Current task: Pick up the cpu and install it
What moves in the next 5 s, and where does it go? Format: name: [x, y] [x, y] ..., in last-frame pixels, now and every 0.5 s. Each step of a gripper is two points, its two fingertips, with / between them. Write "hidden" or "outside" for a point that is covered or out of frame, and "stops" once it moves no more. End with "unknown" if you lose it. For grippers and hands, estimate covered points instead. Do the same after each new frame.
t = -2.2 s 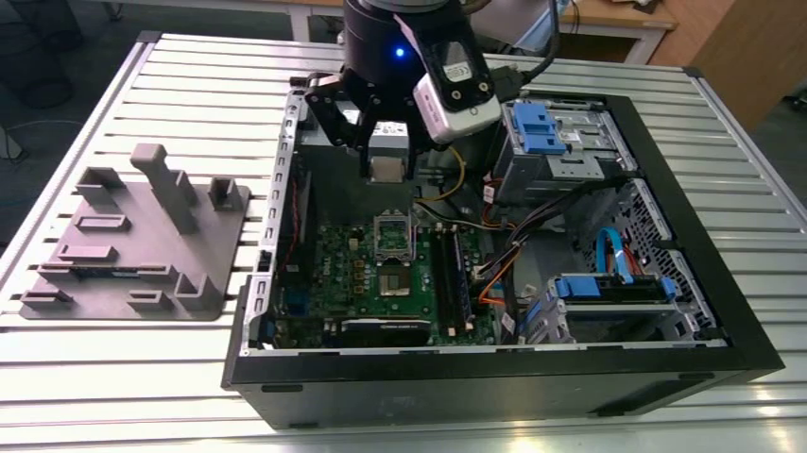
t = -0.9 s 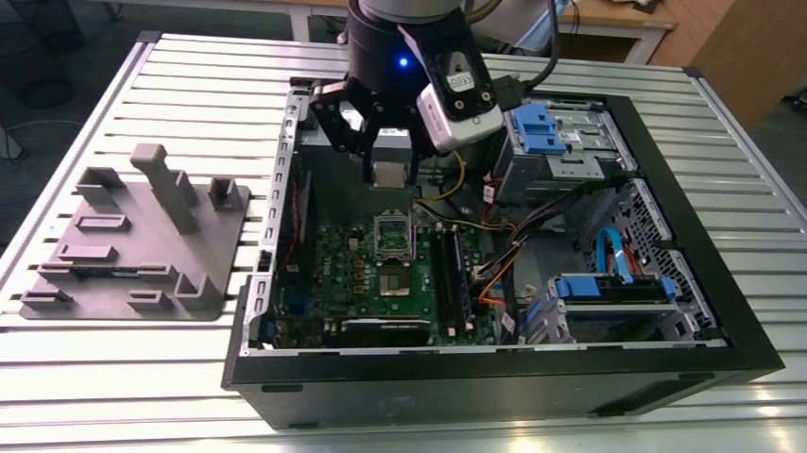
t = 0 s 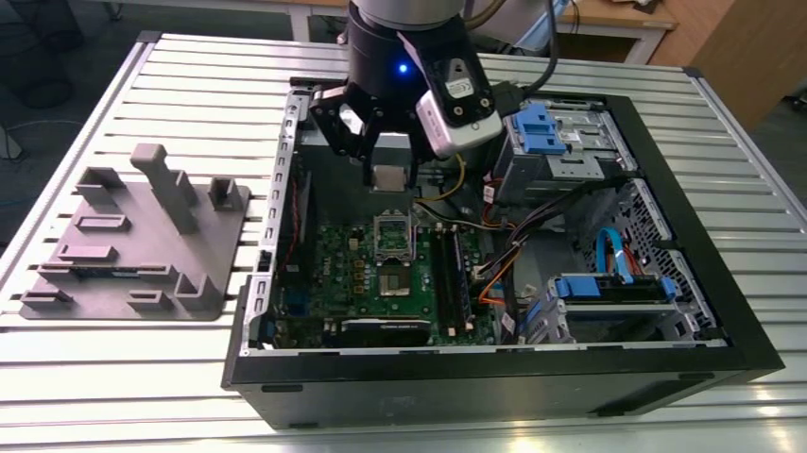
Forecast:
silver square CPU: [388, 179] [388, 180] [388, 181] [388, 182] [388, 183] [388, 183] [388, 186] [388, 191] [388, 196] [388, 199] [388, 203]
gripper: [412, 190]/[374, 190] [412, 193]/[374, 192] [412, 194]/[374, 194] [412, 195]/[374, 195] [412, 196]/[374, 195] [412, 196]/[374, 195] [412, 199]/[374, 198] [411, 205]/[374, 204] [411, 210]/[374, 210] stops

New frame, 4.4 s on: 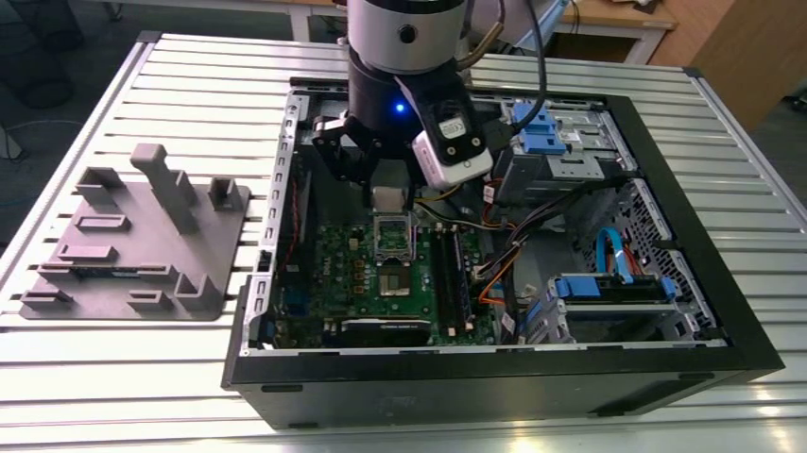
silver square CPU: [388, 199] [388, 202] [388, 205] [387, 208] [387, 211] [386, 217] [386, 222] [386, 226] [388, 230] stops
gripper: [410, 212]/[374, 212] [410, 212]/[374, 212] [410, 214]/[374, 214] [410, 219]/[374, 218] [409, 224]/[374, 223] [408, 229]/[374, 229] [408, 234]/[374, 234] [408, 239]/[374, 239] [409, 243]/[376, 243] stops

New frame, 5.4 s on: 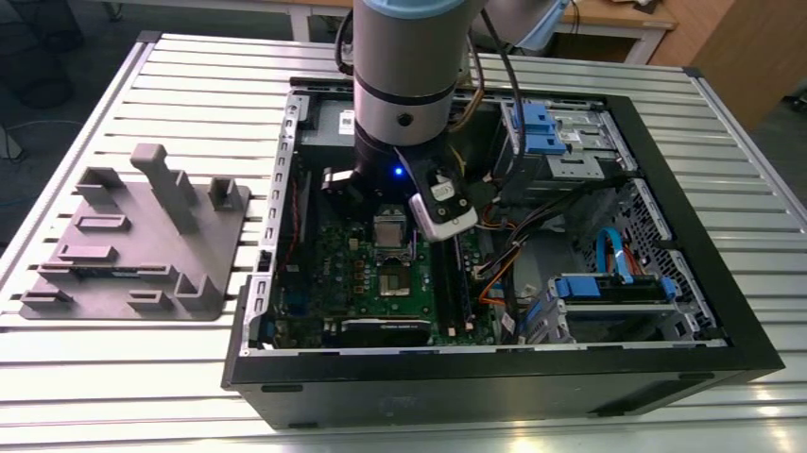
silver square CPU: [388, 234] [388, 235] [388, 236] [388, 240] [388, 247] [389, 254] [390, 262] [391, 269] [392, 272] stops
gripper: [409, 247]/[377, 247] [409, 248]/[377, 247] [409, 248]/[377, 247] [409, 250]/[377, 250] [410, 257]/[377, 257] [410, 270]/[377, 270] [411, 279]/[378, 278] [413, 282]/[381, 282] [415, 285]/[383, 285] [416, 288]/[384, 288] [417, 291]/[386, 291]

